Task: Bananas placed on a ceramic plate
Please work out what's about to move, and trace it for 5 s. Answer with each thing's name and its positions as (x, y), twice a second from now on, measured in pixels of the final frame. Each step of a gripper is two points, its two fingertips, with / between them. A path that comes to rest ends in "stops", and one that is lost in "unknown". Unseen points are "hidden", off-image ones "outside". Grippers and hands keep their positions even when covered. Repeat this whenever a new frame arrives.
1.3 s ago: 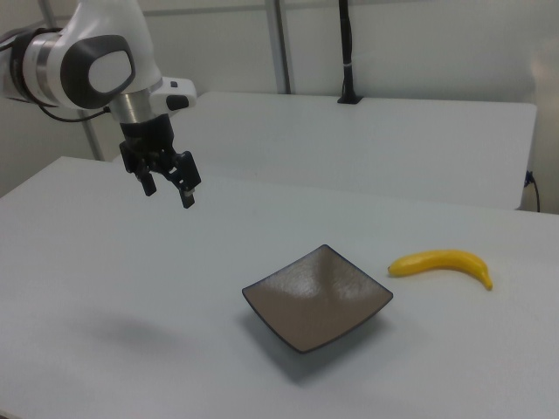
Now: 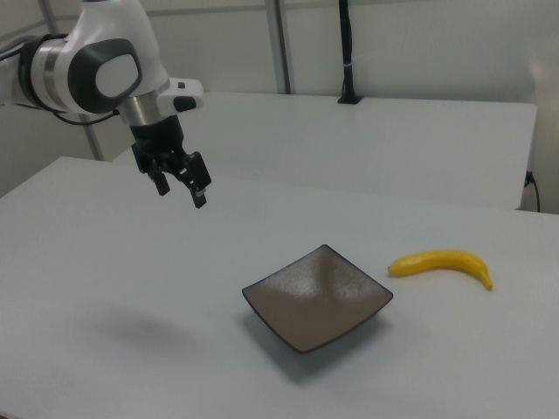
yellow banana: (442, 261) (442, 261) (442, 261) (442, 261) (442, 261) (442, 261) (442, 261) (442, 261) (445, 262) (449, 254) (444, 236)
gripper: (202, 204)/(169, 193) (230, 200)/(203, 183) (281, 203)/(261, 182) (346, 222)/(327, 197) (391, 237)/(372, 209) (426, 254)/(405, 225) (432, 261)/(412, 232) (436, 276)/(416, 246) (435, 280)/(418, 254) (433, 271)/(426, 261) (437, 237)/(430, 226)

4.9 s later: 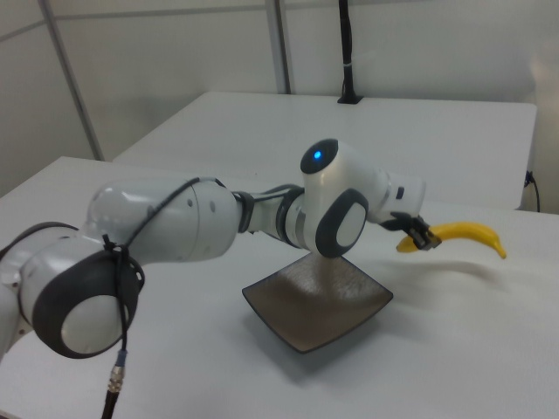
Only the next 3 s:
yellow banana: (453, 232) (406, 250) (358, 268) (317, 284) stops
gripper: (438, 244)/(430, 233) (392, 231)/(384, 221) (338, 250)/(331, 240) (317, 269)/(298, 251) (311, 267)/(283, 247) (246, 241)/(212, 232) (190, 222)/(155, 212)

